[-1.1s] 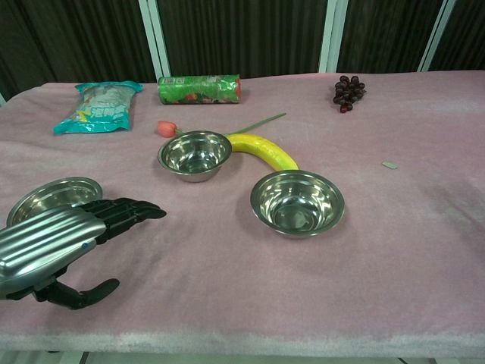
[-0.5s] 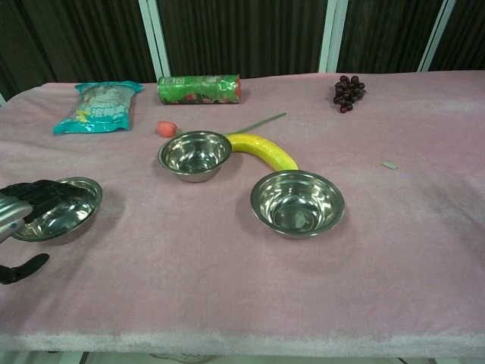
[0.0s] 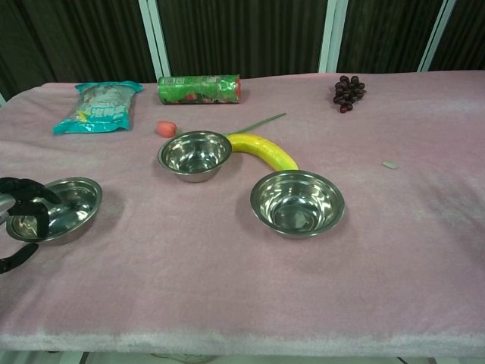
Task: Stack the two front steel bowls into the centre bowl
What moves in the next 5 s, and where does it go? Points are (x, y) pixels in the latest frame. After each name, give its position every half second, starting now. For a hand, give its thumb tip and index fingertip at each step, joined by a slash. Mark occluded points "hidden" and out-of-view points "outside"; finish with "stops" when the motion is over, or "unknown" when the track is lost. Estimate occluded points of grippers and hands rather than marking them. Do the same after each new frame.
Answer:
steel bowl: (55, 210) (74, 197) (112, 120) (166, 126) (194, 155) stops
steel bowl: (297, 204) (297, 204) (297, 204) (297, 204) (297, 204) (297, 204) (297, 204) (314, 197) (307, 164) (249, 115) (204, 129)
left robot hand: (36, 246)/(42, 235) (47, 216)/(48, 209) (95, 142)/(95, 136) (156, 144)/(157, 133) (149, 170)/(156, 134) (55, 180)/(70, 126) outside outside outside outside outside
right robot hand: outside outside outside outside outside outside (356, 239)/(325, 187) (304, 225)/(300, 205) (276, 173)/(286, 164) (214, 117)/(228, 111) (171, 141)/(178, 133)

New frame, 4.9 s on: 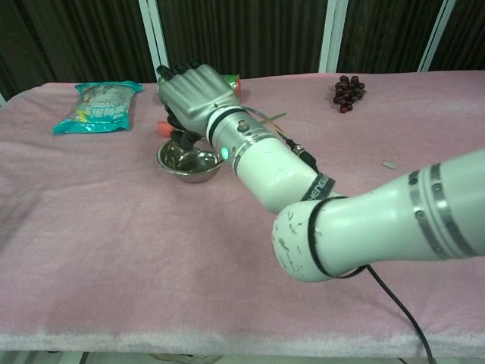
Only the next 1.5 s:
steel bowl: (206, 123) (194, 152) stops
right robot hand: (172, 134)/(180, 127) (166, 168)/(170, 161) (236, 164)/(214, 111) (327, 164)/(286, 84)

